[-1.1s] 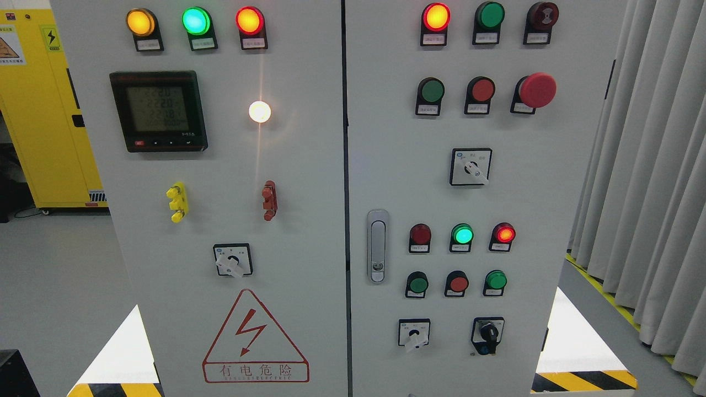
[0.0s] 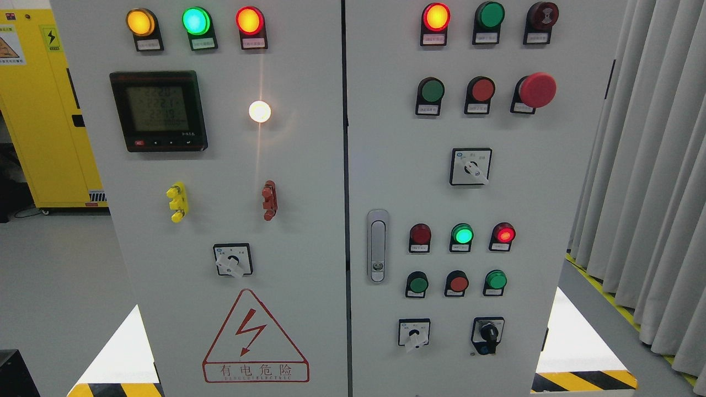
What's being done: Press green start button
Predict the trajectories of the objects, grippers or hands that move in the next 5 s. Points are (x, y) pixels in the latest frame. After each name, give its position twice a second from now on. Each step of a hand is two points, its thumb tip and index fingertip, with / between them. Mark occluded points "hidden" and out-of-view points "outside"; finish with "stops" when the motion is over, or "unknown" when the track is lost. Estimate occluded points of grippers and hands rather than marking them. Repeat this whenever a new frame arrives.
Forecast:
robot hand: outside outside (417, 376)/(419, 315) (416, 365)/(417, 307) (415, 347)/(413, 292) (417, 339)/(414, 287) (419, 335)/(416, 285) (421, 333)/(417, 283) (421, 331)/(417, 282) (424, 349)/(424, 297) (427, 373)/(432, 316)

